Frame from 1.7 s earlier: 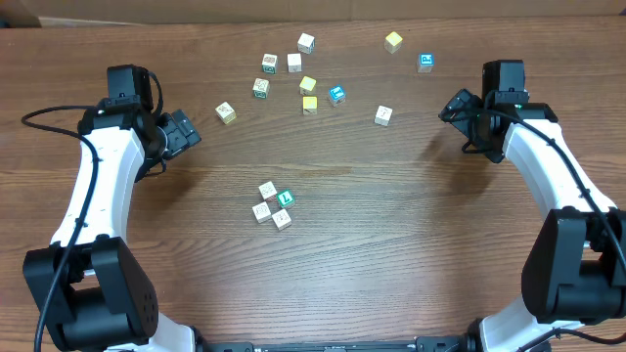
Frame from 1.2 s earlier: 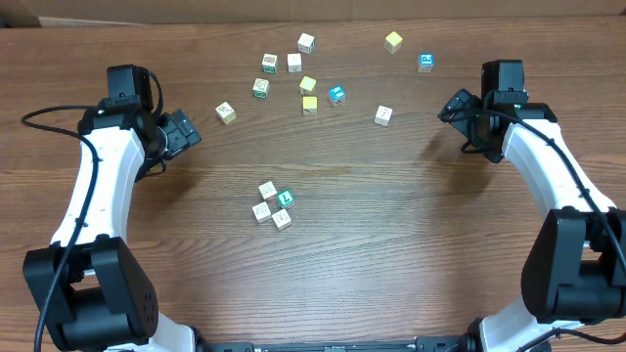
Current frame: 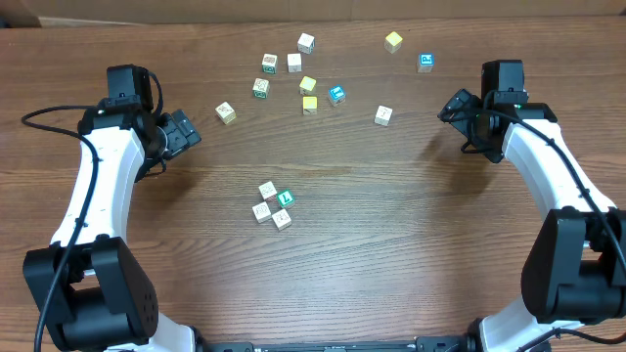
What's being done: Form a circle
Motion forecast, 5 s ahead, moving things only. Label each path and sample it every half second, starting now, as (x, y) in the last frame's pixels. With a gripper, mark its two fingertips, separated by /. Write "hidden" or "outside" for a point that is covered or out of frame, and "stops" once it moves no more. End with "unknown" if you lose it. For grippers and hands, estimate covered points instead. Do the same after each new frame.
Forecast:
robot's left gripper: (147, 165)/(187, 138) (147, 165)/(187, 138) (141, 129)/(180, 103) (156, 108)/(198, 94) (173, 186)/(213, 173) (178, 225)/(216, 210) (178, 237)/(217, 222) (167, 220)/(211, 210) (169, 208)/(220, 208) (158, 209)/(210, 204) (158, 208)/(212, 205)

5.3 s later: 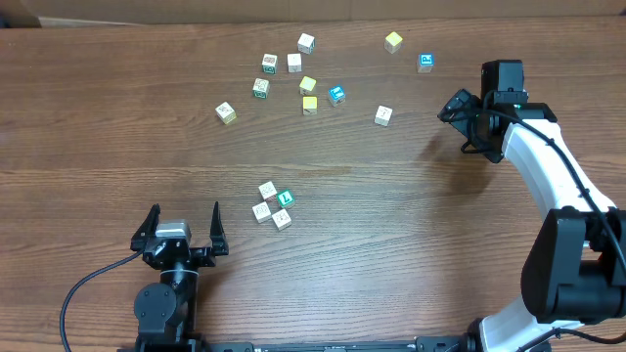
robot's right gripper: (450, 113)/(485, 141) (450, 113)/(485, 141) (450, 115)/(485, 143) (434, 123)/(475, 135) (415, 160)/(454, 163) (412, 180)/(451, 179) (415, 196)/(455, 191) (414, 209)/(454, 205) (416, 216)/(456, 210) (420, 211)/(463, 203) (423, 215)/(468, 204)

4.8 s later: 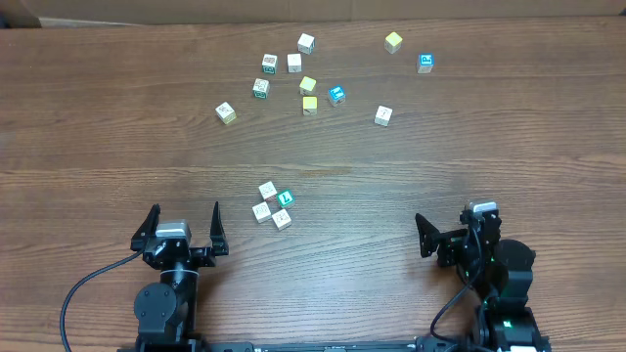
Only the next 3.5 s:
robot's right gripper: (420, 216)/(464, 207) (425, 211)/(472, 199) (433, 205)/(484, 190) (428, 207)/(478, 190) stops

